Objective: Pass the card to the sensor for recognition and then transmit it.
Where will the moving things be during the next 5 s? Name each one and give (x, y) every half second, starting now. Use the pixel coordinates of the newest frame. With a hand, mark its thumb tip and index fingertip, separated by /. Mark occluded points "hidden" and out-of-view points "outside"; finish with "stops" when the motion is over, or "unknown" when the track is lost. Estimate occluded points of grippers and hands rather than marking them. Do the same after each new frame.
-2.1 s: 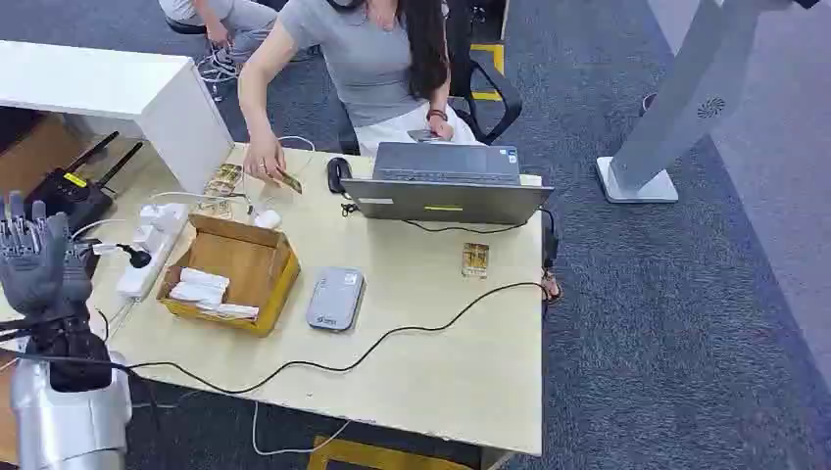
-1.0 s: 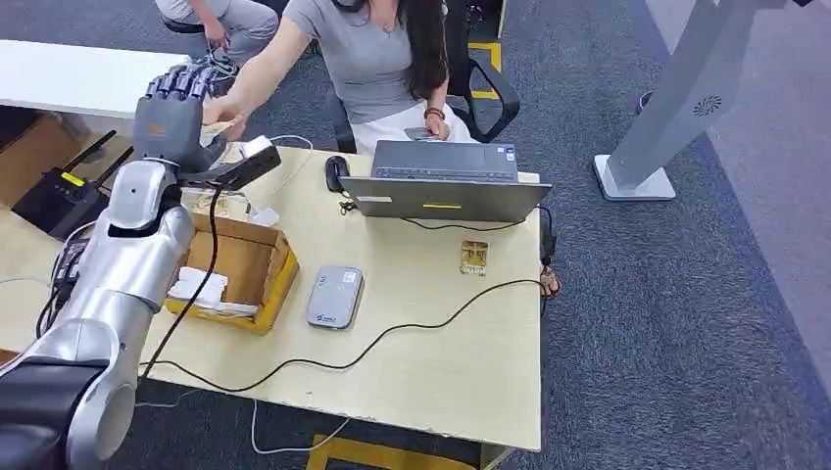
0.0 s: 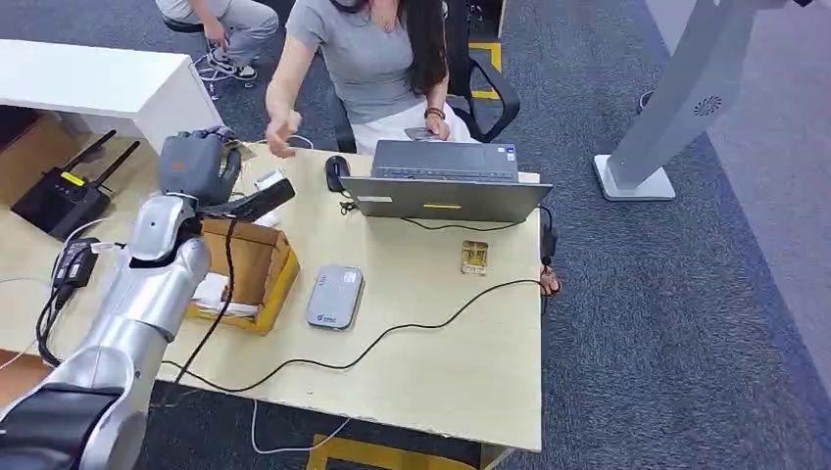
gold patterned card: (234, 152) hidden hidden hidden hidden (341, 241) (339, 253) (295, 167) (252, 81) (280, 136) (305, 196)
five-fingered robot hand: (236, 152)/(230, 136) (264, 229)/(262, 216) (279, 239)/(277, 226) (312, 225)/(309, 211) (344, 210)/(341, 196) (342, 247)/(345, 231) (338, 262)/(341, 245) (294, 177)/(294, 155) (251, 91)/(246, 64) (244, 95)/(234, 28) (269, 123)/(251, 29)
human hand on the left: (292, 129)/(288, 154) (345, 174)/(335, 178) (348, 173)/(338, 178) (349, 159)/(336, 171) (349, 145)/(334, 164) (318, 155)/(307, 190) (316, 165)/(318, 177) (295, 130)/(301, 162) (275, 95)/(284, 147) (291, 133)/(292, 166) (317, 158)/(308, 170)

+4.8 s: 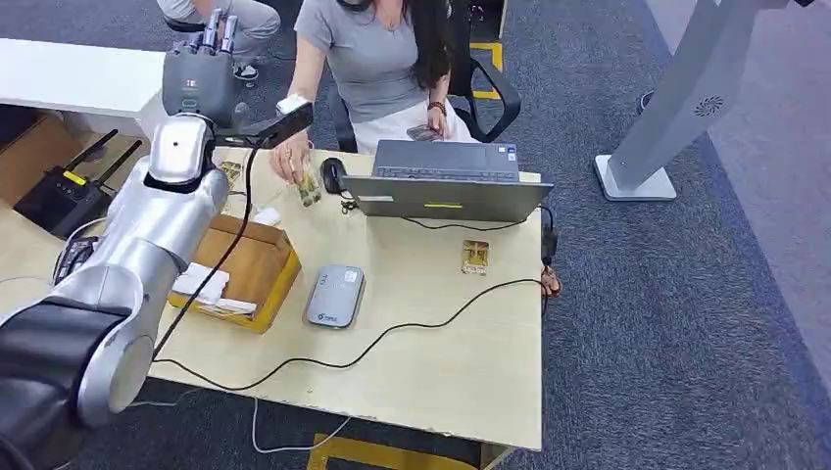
five-fingered robot hand: (244, 110)/(232, 16) (291, 159)/(271, 69) (280, 280)/(274, 201) (263, 354)/(268, 280) (235, 361)/(239, 287) (222, 351)/(223, 277) (223, 346)/(223, 273) (223, 326)/(225, 300) (229, 271)/(226, 256) (236, 201)/(232, 183) (244, 129)/(239, 107)
human hand on the left: (306, 166)/(301, 182) (337, 146)/(325, 155) (381, 121)/(381, 139) (399, 112)/(403, 132) (402, 116)/(402, 132) (402, 116)/(402, 132) (398, 111)/(404, 131) (400, 112)/(404, 132) (405, 117)/(405, 132) (358, 108)/(354, 120) (296, 96)/(290, 105)
human hand on the right: (430, 125)/(434, 136) (429, 119)/(431, 133) (420, 113)/(423, 130) (415, 110)/(419, 128) (414, 109)/(419, 127) (415, 109)/(420, 127) (417, 108)/(421, 126) (414, 109)/(420, 127) (416, 111)/(420, 128) (420, 107)/(425, 123) (424, 102)/(429, 117)

